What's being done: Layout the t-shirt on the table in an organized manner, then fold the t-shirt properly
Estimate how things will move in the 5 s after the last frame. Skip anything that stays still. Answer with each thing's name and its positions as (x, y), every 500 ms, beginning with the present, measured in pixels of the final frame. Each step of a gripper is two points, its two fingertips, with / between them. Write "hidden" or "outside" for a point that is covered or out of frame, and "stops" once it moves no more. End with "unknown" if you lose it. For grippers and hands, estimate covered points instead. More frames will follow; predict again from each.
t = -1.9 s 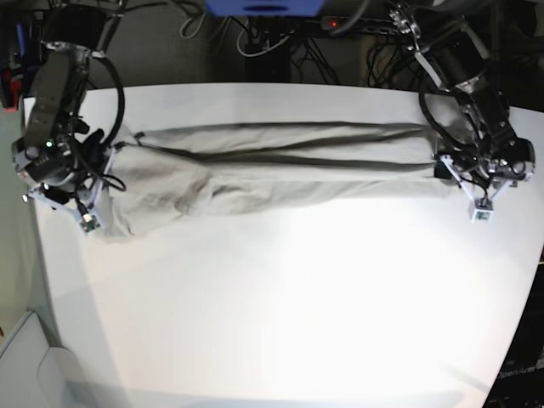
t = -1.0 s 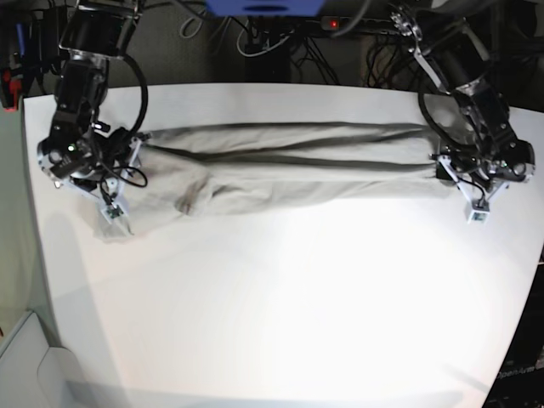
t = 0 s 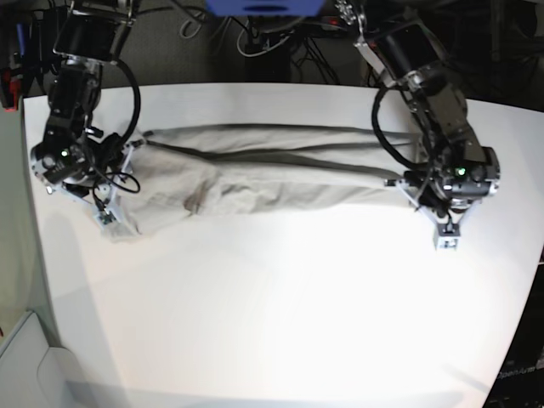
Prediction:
robot's left gripper: (428, 194)/(424, 194) (392, 208)/(387, 209) (390, 199)/(386, 200) (427, 188)/(423, 189) (448, 183)/(430, 187) (497, 189)/(474, 193) (507, 191)/(460, 187) (495, 177)/(450, 174) (474, 183)/(441, 184) (454, 175)/(449, 175) (394, 215)/(388, 212)
robot's right gripper: (127, 173)/(106, 182) (122, 178)/(102, 188) (122, 183)/(102, 192) (124, 179)/(104, 188) (136, 177)/(116, 185) (136, 177)/(116, 185) (136, 177)/(116, 185) (136, 177)/(116, 185) (136, 179)/(116, 187) stops

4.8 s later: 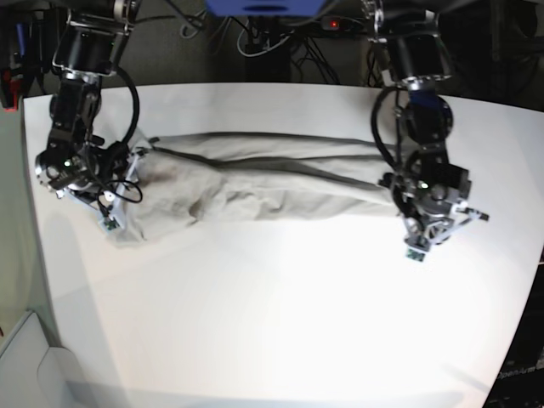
light grey t-shirt: (262, 182) (249, 184) (241, 184) (235, 184) (232, 184) (229, 184) (227, 184) (230, 185) (247, 189) (269, 192) (249, 189)
robot's left gripper: (434, 210)/(428, 208) (359, 214)/(354, 210) (318, 218)/(313, 214) (283, 197)/(277, 194) (267, 195)/(256, 188) (229, 230)/(203, 215) (243, 212)/(218, 198) (250, 216)/(246, 215) (364, 237)/(360, 237) (441, 246)/(438, 247) (312, 232)/(308, 232)
robot's right gripper: (136, 180)/(116, 188) (135, 184)/(115, 192) (135, 184)/(115, 193) (134, 192)/(114, 200) (134, 192)/(114, 200) (142, 188)/(123, 198) stops

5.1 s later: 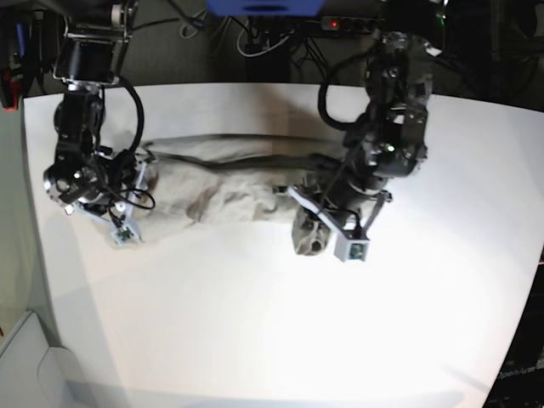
light grey t-shirt: (242, 188) (236, 186) (235, 184) (235, 184) (235, 184) (235, 184) (235, 184) (238, 185) (243, 191) (248, 201) (274, 199)
robot's left gripper: (305, 227)/(302, 226) (269, 219)/(265, 218) (278, 214)/(248, 208) (264, 224)/(234, 219) (380, 203)/(380, 203) (380, 186)/(379, 186) (378, 187)/(378, 187) (377, 186)/(377, 186) (379, 187)/(379, 187) (378, 188)/(378, 188) (380, 195)/(380, 195)
robot's right gripper: (144, 190)/(125, 200) (144, 189)/(125, 199) (143, 189)/(124, 199) (144, 190)/(124, 201) (129, 212)/(107, 224) (108, 205)/(75, 209) (142, 198)/(112, 197) (141, 196)/(120, 195) (141, 197)/(138, 197) (155, 237)/(151, 238) (221, 225)/(217, 227)

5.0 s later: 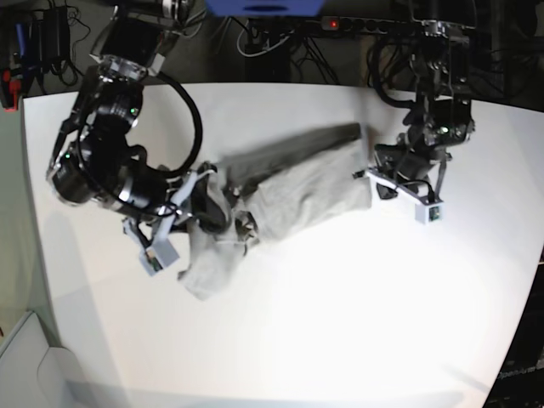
light grey t-shirt: (274, 199) (275, 199) (289, 197) (302, 194) (313, 190) (323, 185) stops
robot's left gripper: (380, 195)/(380, 195) (460, 170)/(460, 170) (401, 175)/(401, 175) (384, 172)/(384, 172) (378, 171)/(378, 171) (379, 165)/(379, 165) (435, 136)/(435, 136) (426, 144)/(426, 144) (382, 184)/(382, 184) (389, 175)/(389, 175) (387, 188)/(387, 188)
robot's right gripper: (221, 225)/(217, 227) (224, 224)/(220, 226) (244, 222)/(240, 224) (299, 215)/(296, 219) (351, 194)/(348, 197) (371, 184)/(353, 208) (361, 181)/(340, 210) (311, 220)/(305, 224) (288, 215)/(285, 217) (278, 219)/(276, 220) (274, 209)/(272, 210)

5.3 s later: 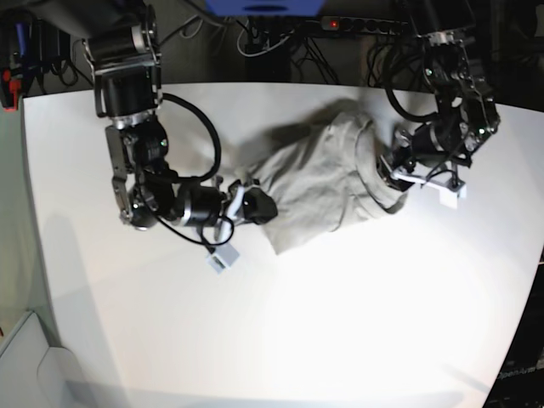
light grey t-shirt: (324, 183) (323, 184) (320, 186) (314, 189) (311, 194) (302, 208) (249, 189) (252, 192) (257, 194) (262, 196) (264, 197)
robot's left gripper: (398, 166)/(376, 182) (410, 161)/(371, 183) (374, 179)/(335, 199) (363, 189)/(346, 198) (349, 206)/(342, 208) (324, 243)/(318, 238) (244, 229)/(244, 220) (246, 237)/(249, 218) (248, 276)/(262, 225) (280, 333)/(274, 278) (368, 259)/(359, 246)
robot's right gripper: (274, 215)/(272, 216) (274, 215)/(272, 216) (275, 215)/(272, 216) (265, 216)/(263, 217) (229, 238)/(227, 240) (142, 244)/(140, 245) (126, 236)/(124, 236) (127, 233)/(125, 234) (130, 229)/(128, 230) (141, 227)/(139, 228) (165, 221)/(163, 222)

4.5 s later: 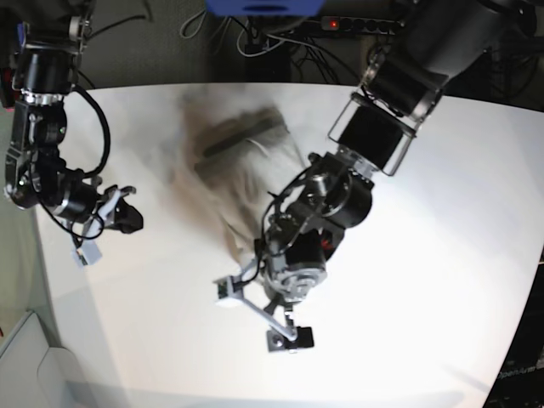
robot's left gripper: (280, 333)/(274, 278) (368, 259)/(359, 246) (357, 220)/(351, 215) (310, 226)/(304, 223) (314, 256)/(307, 253) (399, 234)/(392, 232) (430, 122)/(429, 122) (392, 63)/(392, 63) (343, 11)/(343, 11) (325, 5)/(324, 5) (352, 22)/(352, 22)
robot's right gripper: (141, 227)/(139, 228) (165, 221)/(163, 222) (182, 206)/(180, 207) (228, 166)/(225, 168) (218, 164)/(216, 166) (167, 161)/(165, 163) (111, 131)/(108, 133) (89, 77)/(86, 78) (126, 35)/(123, 36) (164, 22)/(162, 21) (153, 25)/(151, 25)

